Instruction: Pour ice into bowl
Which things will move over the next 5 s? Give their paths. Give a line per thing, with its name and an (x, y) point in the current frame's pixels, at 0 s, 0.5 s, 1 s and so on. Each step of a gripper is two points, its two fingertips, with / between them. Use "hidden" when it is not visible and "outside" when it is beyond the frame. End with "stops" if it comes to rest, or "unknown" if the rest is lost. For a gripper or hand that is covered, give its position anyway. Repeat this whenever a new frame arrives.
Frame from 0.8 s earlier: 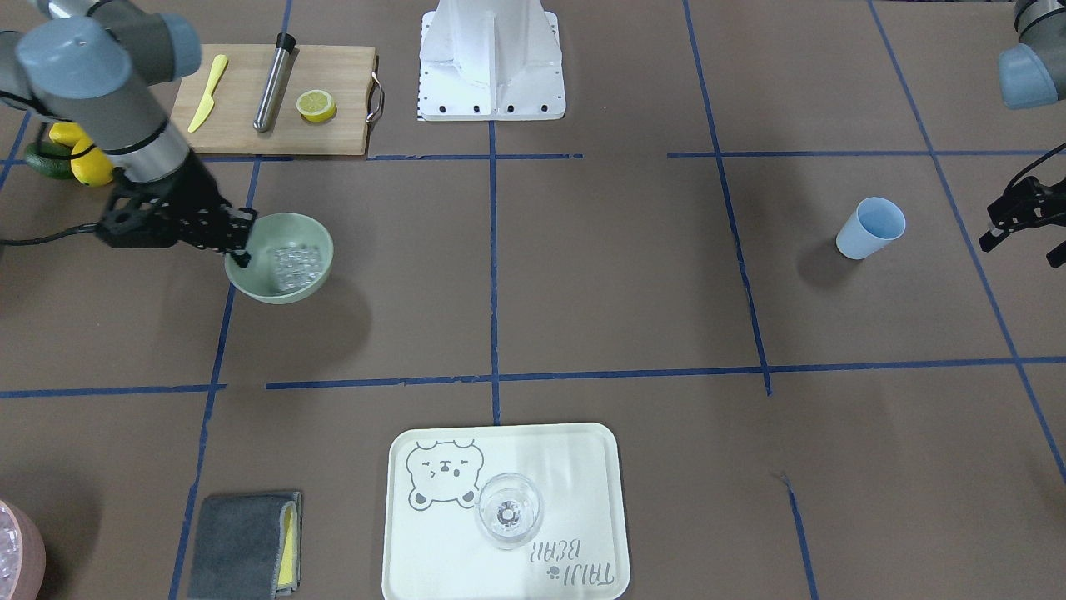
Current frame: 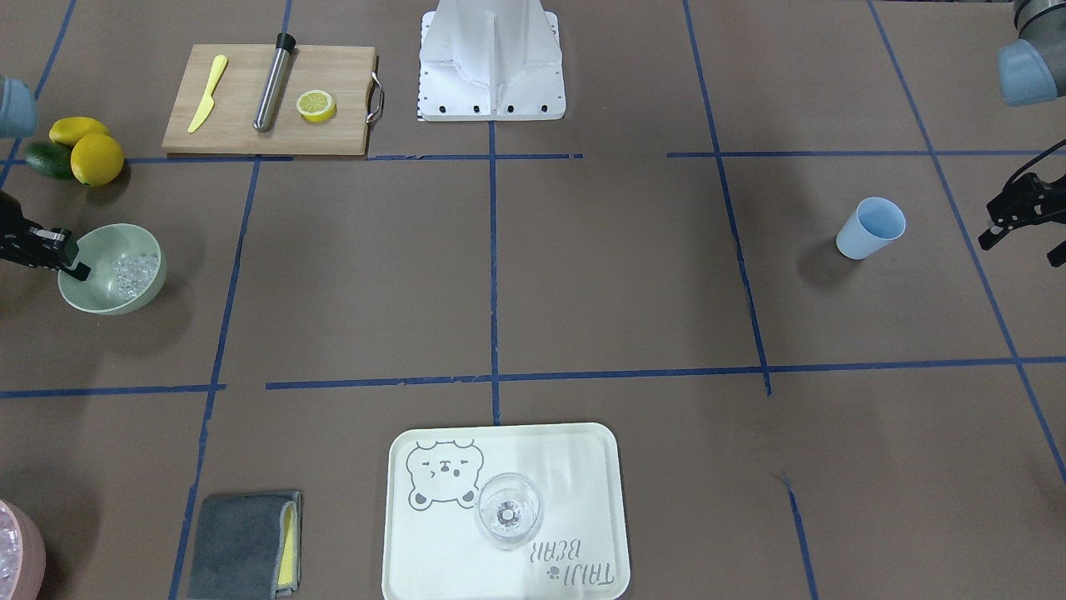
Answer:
robot's left gripper: (1048, 262)/(984, 246) (1048, 262)/(984, 246) (1048, 262)/(984, 246) (1048, 262)/(984, 246) outside/(1012, 244) outside outside outside outside outside outside
robot's right gripper: (80, 272)/(77, 272) (76, 272)/(72, 272) (82, 274)/(68, 275) (27, 266)/outside outside outside outside outside outside outside outside

